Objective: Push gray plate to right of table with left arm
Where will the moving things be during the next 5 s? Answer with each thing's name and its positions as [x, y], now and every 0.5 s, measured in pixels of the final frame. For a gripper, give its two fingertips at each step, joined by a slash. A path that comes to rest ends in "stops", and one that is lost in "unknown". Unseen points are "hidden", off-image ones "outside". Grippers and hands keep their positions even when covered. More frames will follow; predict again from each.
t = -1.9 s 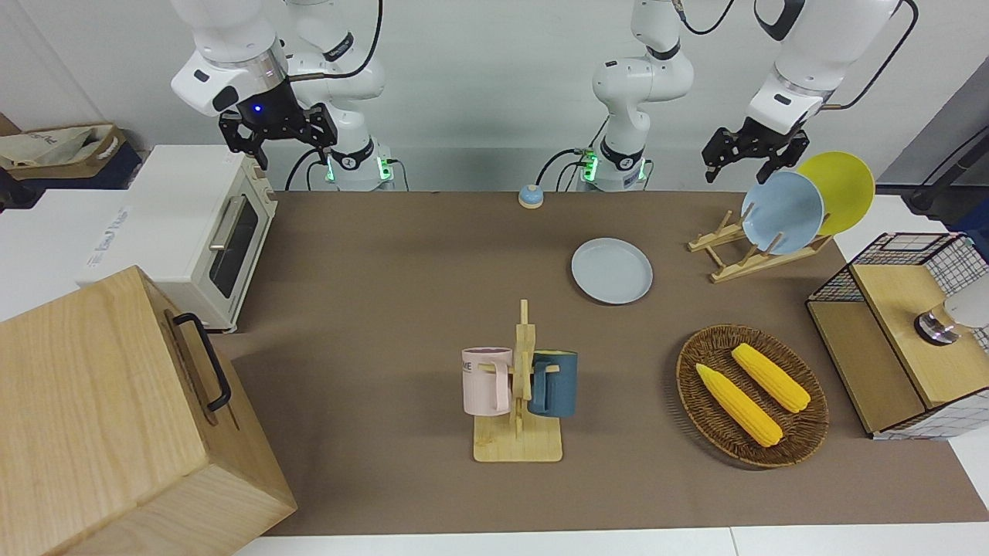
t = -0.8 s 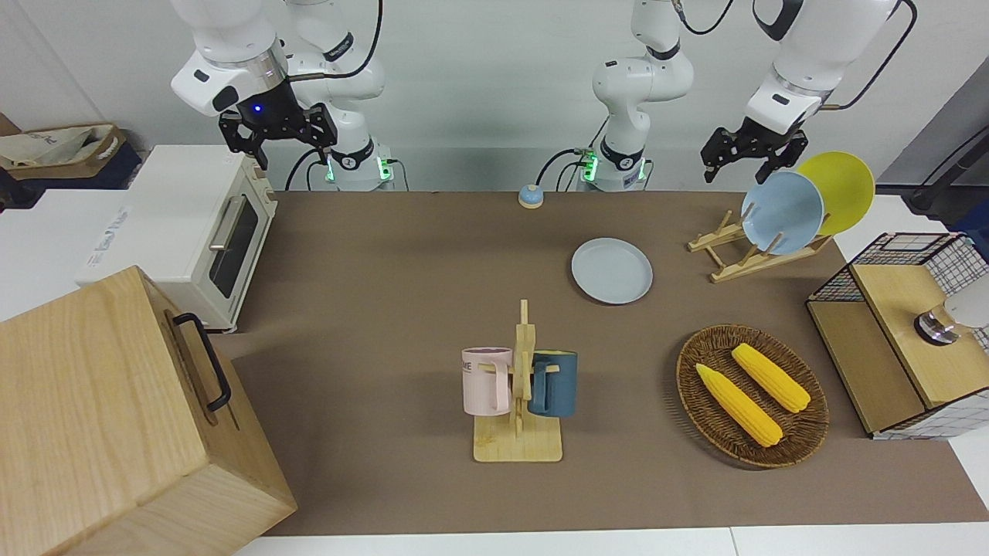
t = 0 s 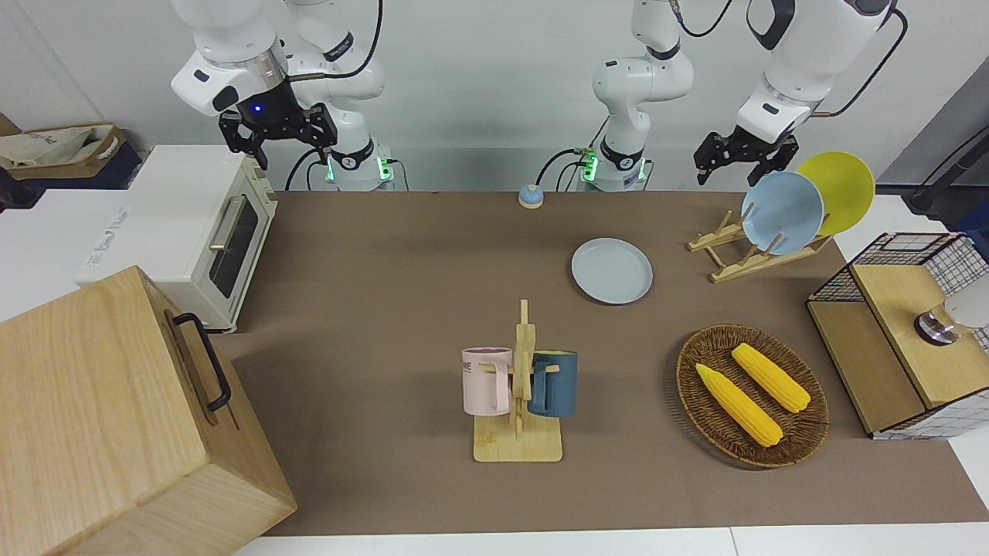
gray plate: [612, 270] [612, 270] [612, 270] [612, 270] [612, 270] [612, 270] [613, 270] [610, 269] [600, 266] [584, 265] [568, 267]
right gripper: [700, 184]/[751, 185] [684, 190]/[734, 191] [661, 219]/[705, 221] [651, 229]/[693, 231] [636, 247]/[676, 248] [627, 256]/[666, 258] [628, 262]/[655, 261] [633, 266]/[647, 263] [630, 266]/[637, 263] [615, 266]/[622, 263] [600, 267]/[606, 264]

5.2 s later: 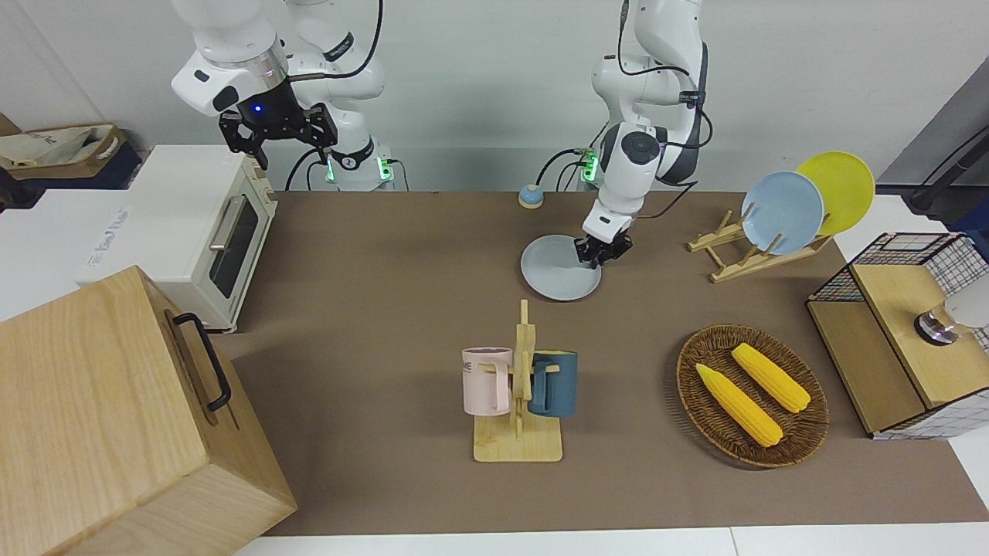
gray plate: [561, 267] [523, 266] [486, 265] [452, 264] [433, 264] [426, 265] [419, 266] stops
right gripper: [593, 267]/[600, 264] [556, 266]/[563, 262] [519, 264]/[526, 261] [486, 263]/[492, 259] [466, 263]/[474, 260] [452, 264]/[468, 262] [438, 266]/[463, 264] [430, 268]/[462, 266] [434, 270]/[472, 268] [464, 275]/[505, 271] [498, 271]/[541, 265]

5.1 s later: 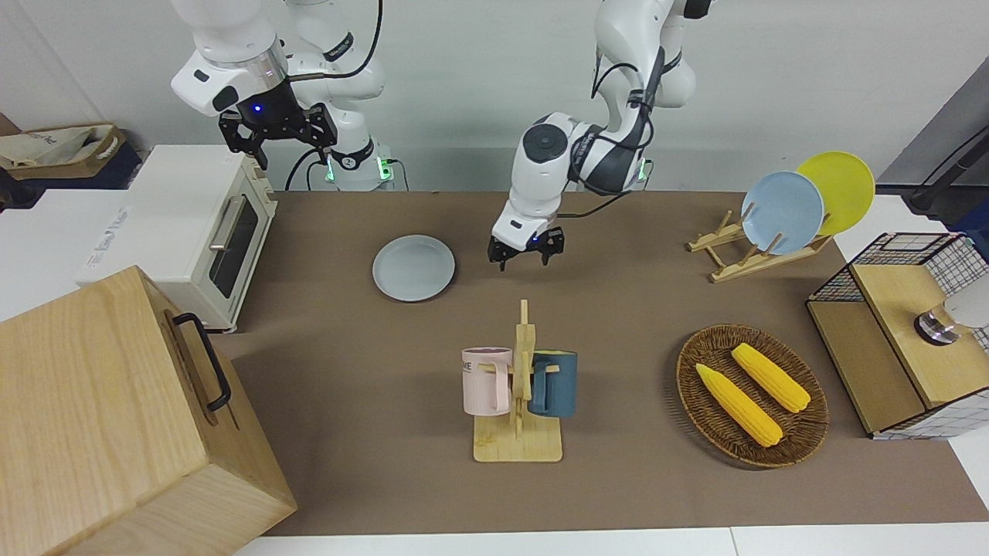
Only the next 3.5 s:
right gripper: [502, 270]/[546, 264] [546, 254]/[590, 253] [566, 248]/[611, 246] [611, 229]/[659, 230] [665, 209]/[714, 211] [681, 205]/[730, 207] [696, 202]/[746, 203] [706, 199]/[757, 201]

